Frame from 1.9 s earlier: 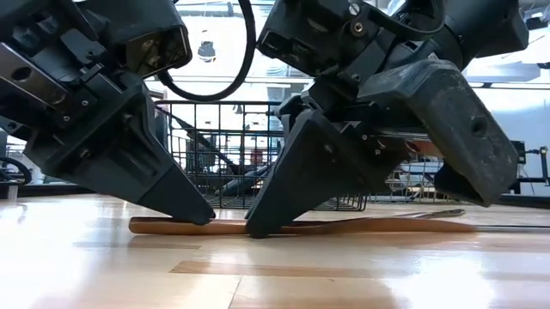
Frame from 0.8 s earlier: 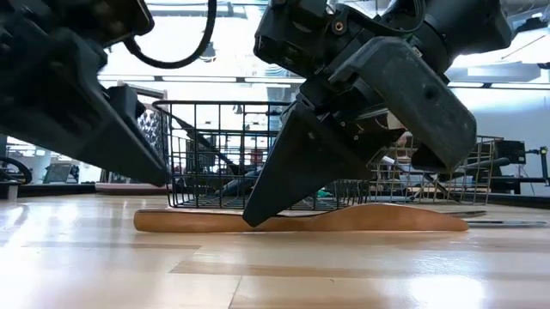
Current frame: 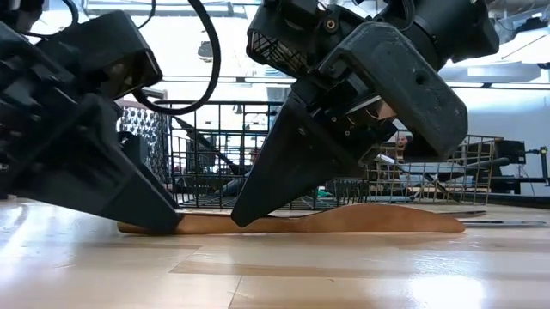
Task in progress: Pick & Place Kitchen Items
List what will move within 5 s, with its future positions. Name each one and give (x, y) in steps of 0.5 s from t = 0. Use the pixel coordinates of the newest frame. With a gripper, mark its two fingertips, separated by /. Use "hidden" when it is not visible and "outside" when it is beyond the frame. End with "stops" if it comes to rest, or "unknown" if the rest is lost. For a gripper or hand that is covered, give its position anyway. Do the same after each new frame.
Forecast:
copper table knife: (294, 221) (290, 220) (285, 219) (301, 114) (302, 3) (288, 22) (272, 125) (267, 156) (245, 204) (237, 203) (237, 203)
robot's left gripper: (181, 254)/(175, 262) (168, 268)/(168, 268) (169, 240)/(169, 240) (195, 111)/(195, 111) outside (236, 8)/(236, 8) (236, 90)/(236, 90) (236, 128)/(236, 127) (232, 130)/(240, 121) (227, 8)/outside outside
robot's right gripper: (261, 229)/(261, 229) (258, 219)/(258, 218) (286, 50)/(280, 62) outside outside outside outside outside outside outside/(515, 47) (519, 105)/(461, 120)

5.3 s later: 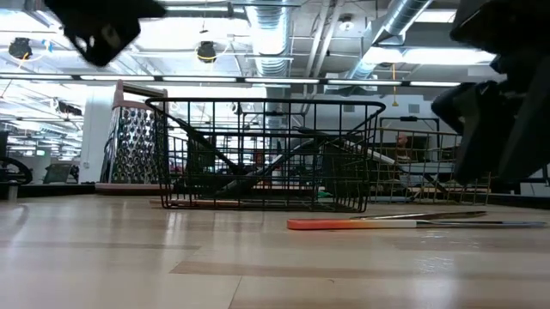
knife with orange and white handle: (417, 224) (417, 224) (397, 223) (352, 225) (332, 226) (328, 227) (337, 228) (341, 228) (345, 228) (337, 228) (332, 227)
robot's left gripper: (166, 7)/outside (185, 54)/(175, 10) (190, 53)/(182, 12) (206, 81)/(204, 51) (177, 153)/(173, 142) (182, 206)/(180, 203) (172, 225)/(172, 225) (195, 159)/(195, 159) (209, 184)/(209, 184) (212, 231)/(212, 231) (202, 248)/(202, 248)
robot's right gripper: (509, 166)/(462, 170) (484, 182)/(483, 182) (499, 219)/(499, 219) (461, 222)/(461, 222) (444, 226)/(444, 226) (444, 226)/(444, 226) (448, 193)/(447, 193) (461, 117)/(449, 123) (467, 127)/(456, 132) (468, 128)/(457, 133) (494, 150)/(449, 153)

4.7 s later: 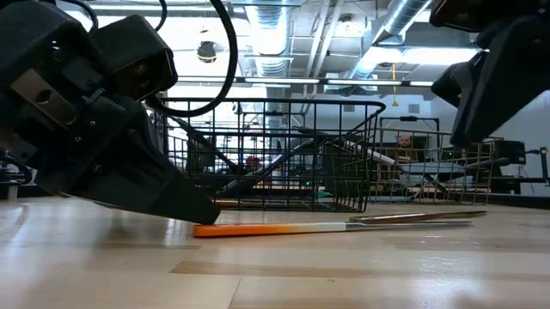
knife with orange and white handle: (333, 227) (332, 227) (330, 227) (324, 227) (317, 226) (312, 225) (308, 225) (308, 224) (305, 221) (309, 116) (306, 15)
robot's left gripper: (206, 240)/(206, 240) (200, 251)/(200, 251) (197, 255)/(197, 255) (196, 257)/(196, 257) (197, 238)/(197, 238) (218, 146)/(217, 138) (225, 228)/(224, 230) (215, 272)/(216, 283) (212, 258)/(211, 260) (214, 167)/(212, 162) (232, 1)/outside
robot's right gripper: (473, 131)/(458, 136) (493, 200)/(439, 189) (463, 238)/(416, 221) (437, 248)/(414, 236) (414, 235)/(413, 234) (411, 234)/(410, 233) (408, 232)/(407, 231) (407, 231)/(406, 231) (403, 104)/(403, 105) (394, 21)/(394, 21) outside

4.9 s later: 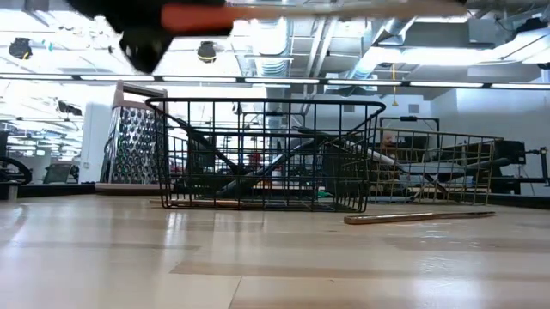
knife with orange and white handle: (314, 12) (277, 26) (262, 134) (261, 171) (265, 198) stops
copper table knife: (418, 217) (418, 217) (418, 217) (418, 217) (418, 217) (418, 217) (418, 217) (418, 217) (418, 217) (416, 217) (387, 220)
robot's left gripper: (229, 25)/(228, 12) (228, 22)/(230, 16) (224, 116)/(226, 113) (225, 149)/(228, 147) (238, 69)/(245, 49) outside (210, 144)/(210, 144) (239, 114)/(239, 114) outside outside outside
robot's right gripper: outside outside outside outside outside (482, 49)/(481, 50) (416, 94)/(416, 95) (374, 121)/(374, 121) (458, 119)/(458, 119) (490, 211)/(490, 211) (461, 178)/(461, 178)

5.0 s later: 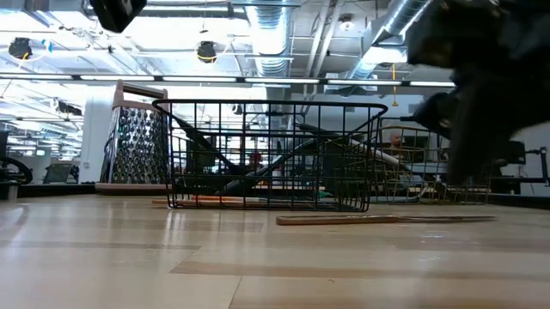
copper table knife: (387, 220) (387, 220) (389, 220) (391, 220) (393, 220) (391, 220) (388, 220) (385, 220) (404, 222) (433, 242) (434, 243)
robot's left gripper: outside (219, 66)/(214, 25) (277, 160)/(295, 145) (298, 175)/(326, 159) (327, 211)/(360, 204) (324, 206)/(355, 204) (307, 257)/(319, 262) (320, 247)/(323, 247) (322, 212)/(325, 212) (317, 143)/(317, 143) (350, 119)/(368, 100)
robot's right gripper: (461, 178)/(461, 178) (449, 83)/(449, 83) (444, 36)/(444, 36) (447, 36)/(447, 36) (448, 37)/(448, 37) (452, 34)/(452, 34) (454, 34)/(454, 34) (457, 25)/(457, 25) outside outside outside

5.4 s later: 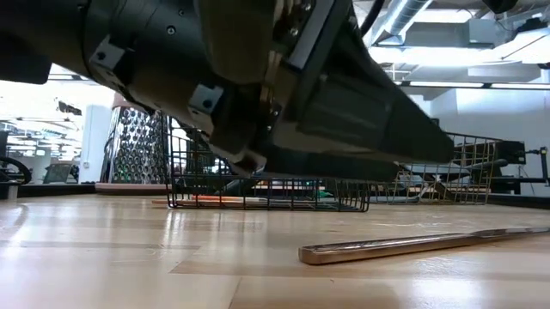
copper table knife: (434, 243) (436, 244) (430, 243) (422, 239) (424, 233) (417, 227) (405, 221) (376, 216) stops
robot's left gripper: (404, 173)/(458, 153) (378, 279)/outside (317, 289)/outside (280, 289)/(289, 302) (293, 299)/(294, 300) (284, 245)/(284, 246) (278, 247)/(278, 247) (268, 253)/(268, 253) stops
robot's right gripper: outside outside outside outside outside outside outside outside (514, 49)/(497, 54) (532, 144)/(477, 135) (496, 206)/(459, 192)

